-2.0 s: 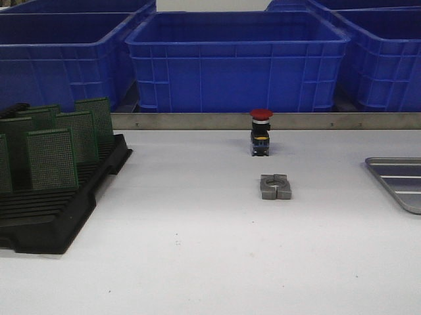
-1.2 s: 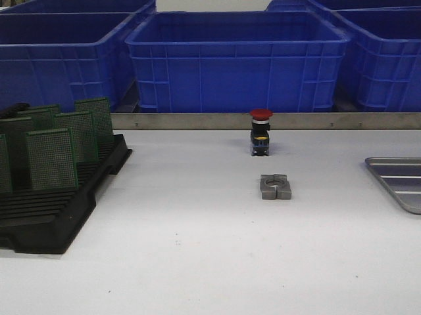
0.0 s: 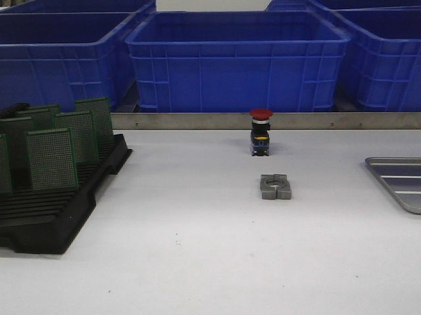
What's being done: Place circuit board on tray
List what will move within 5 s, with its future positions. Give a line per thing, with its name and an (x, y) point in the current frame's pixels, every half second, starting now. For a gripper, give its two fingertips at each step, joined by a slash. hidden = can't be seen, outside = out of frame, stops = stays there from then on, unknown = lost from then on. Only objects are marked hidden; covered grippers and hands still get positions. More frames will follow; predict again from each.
green perforated circuit board: (52, 159) (52, 159) (52, 159) (52, 159) (52, 159) (52, 159) (52, 159) (52, 159) (52, 159) (52, 158) (58, 127)
robot's left gripper: outside outside outside outside (21, 77)/outside (45, 115)/(22, 149) (54, 143)/(34, 176) (57, 156)/(37, 188) (48, 168)/(46, 171) (45, 169)/(44, 170) (56, 128)/(55, 129)

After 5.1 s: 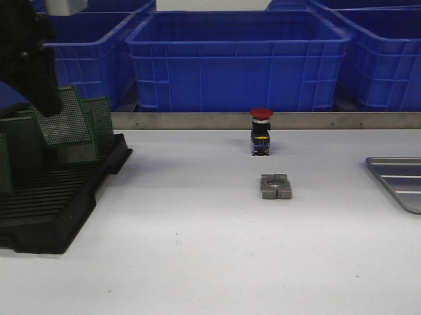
green perforated circuit board: (60, 116) (143, 66) (244, 58) (274, 59) (275, 59) (276, 58) (279, 56) (281, 55) stops
robot's left gripper: (57, 121)/(57, 121) (151, 81)/(151, 81) (276, 86)/(277, 87) (281, 87)/(282, 87) (282, 86)/(282, 86) (283, 86)/(283, 86) (287, 83)/(287, 83) stops
robot's right gripper: outside outside outside outside outside outside outside (367, 35)/(376, 34) (324, 46)/(328, 49) (284, 80)/(291, 80) (286, 80)/(286, 80)

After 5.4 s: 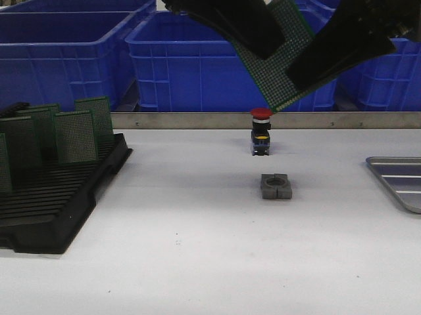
green perforated circuit board: (284, 51) (364, 23) (420, 60) (419, 132) (419, 166) (419, 174) (414, 181) (411, 187) stops
robot's left gripper: (284, 78)/(296, 83) (283, 78)/(297, 84) (283, 78)/(297, 84) (283, 78)/(297, 84) (283, 78)/(297, 84) (283, 78)/(297, 84) (283, 78)/(297, 84) (283, 78)/(298, 84) (268, 72)/(280, 78) (112, 47)/(107, 65) (56, 74)/(47, 94)
robot's right gripper: (286, 77)/(286, 77) (376, 45)/(376, 45) outside outside outside outside outside (417, 170)/outside stops

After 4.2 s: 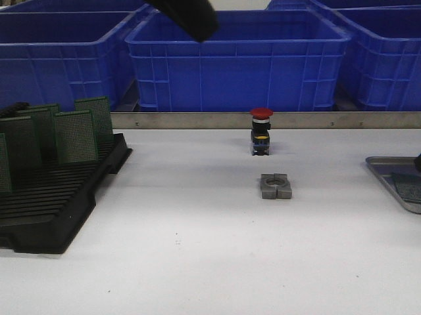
green perforated circuit board: (76, 137) (76, 137) (76, 137) (76, 137) (76, 137) (75, 137) (72, 138) (70, 138) (70, 137) (79, 123) (94, 102)
robot's left gripper: (208, 43)/(212, 54) (72, 51)/(66, 70) (59, 87)/(49, 106) (70, 105)/(61, 125) (74, 120)/(66, 139) (78, 136)/(70, 156) (77, 145)/(75, 148) (74, 147)/(73, 148) (74, 145)/(73, 145) (81, 131)/(80, 132) (110, 112)/(110, 112)

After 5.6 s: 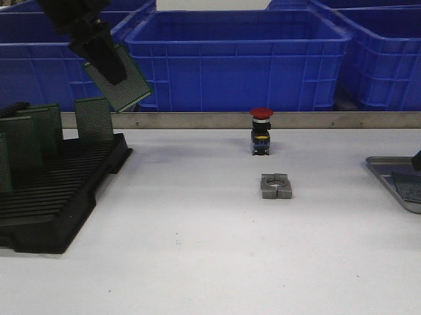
green perforated circuit board: (118, 77) (179, 76) (240, 74) (277, 73) stops
robot's left gripper: (126, 89)/(126, 89) (209, 84)/(210, 84) (294, 96)/(294, 96) (294, 96)/(294, 96) (294, 96)/(295, 96) (294, 96)/(295, 96) (294, 96)/(295, 96) (296, 95)/(296, 96) (297, 95)/(297, 95) (296, 97)/(297, 98) (289, 90)/(307, 102)
robot's right gripper: (414, 169)/outside (414, 169)/outside (409, 163)/outside (386, 74)/(397, 97) (343, 53)/(347, 62) (317, 67)/(318, 71) (294, 77)/(294, 80) (293, 78)/(294, 82) (293, 80)/(293, 83) stops

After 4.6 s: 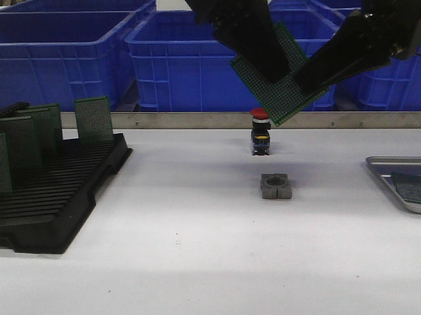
green perforated circuit board: (280, 73) (280, 72) (354, 69) (410, 93) (417, 145) (415, 162) (412, 173) (405, 185) stops
robot's left gripper: (296, 97)/(297, 98) (288, 90)/(308, 102) (288, 90)/(309, 102) (288, 90)/(309, 102) (288, 90)/(309, 102) (288, 90)/(309, 102) (288, 90)/(309, 102) (288, 90)/(309, 102) (289, 90)/(310, 102) outside outside
robot's right gripper: (293, 83)/(293, 83) (292, 81)/(292, 81) (358, 81)/(358, 81) outside outside outside outside outside outside (418, 57)/outside outside

